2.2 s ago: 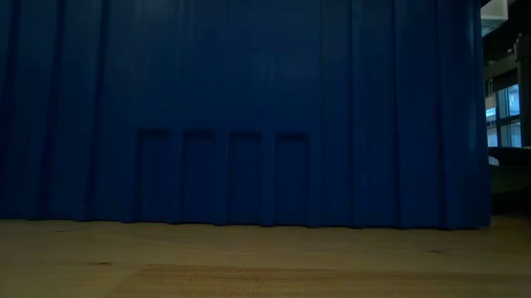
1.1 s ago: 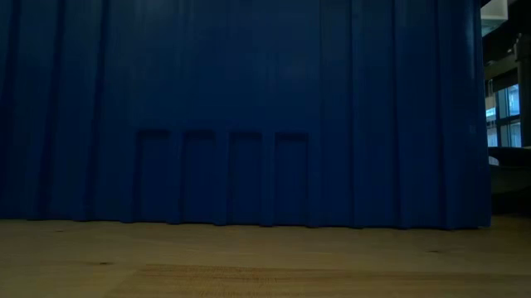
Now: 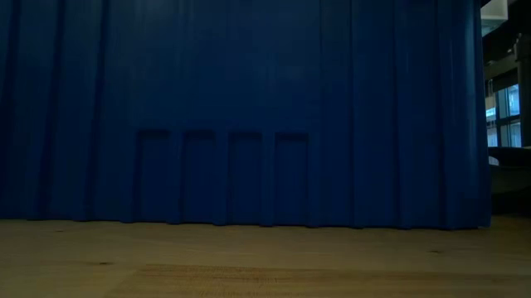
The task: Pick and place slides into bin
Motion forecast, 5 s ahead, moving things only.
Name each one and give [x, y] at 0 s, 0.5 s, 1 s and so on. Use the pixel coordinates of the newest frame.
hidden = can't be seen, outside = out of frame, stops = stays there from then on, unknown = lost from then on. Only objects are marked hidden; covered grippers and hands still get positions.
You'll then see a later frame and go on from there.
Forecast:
blue plastic bin: [239, 109] [212, 105] [217, 87] [217, 83] [210, 102] [207, 111] [207, 111] [211, 111] [220, 111] [236, 110] [252, 109]

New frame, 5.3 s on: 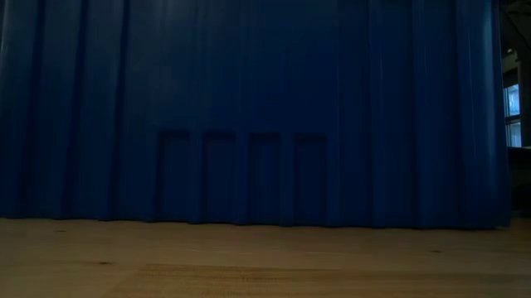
blue plastic bin: [252, 109] [252, 109] [252, 109] [252, 109] [252, 109] [252, 109] [252, 109] [244, 109] [239, 109] stops

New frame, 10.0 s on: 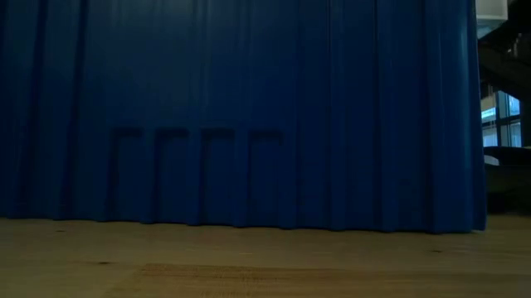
blue plastic bin: [232, 111] [234, 111] [234, 111] [236, 111] [236, 111] [236, 111] [236, 111] [236, 111] [251, 110] [254, 110] [257, 109]

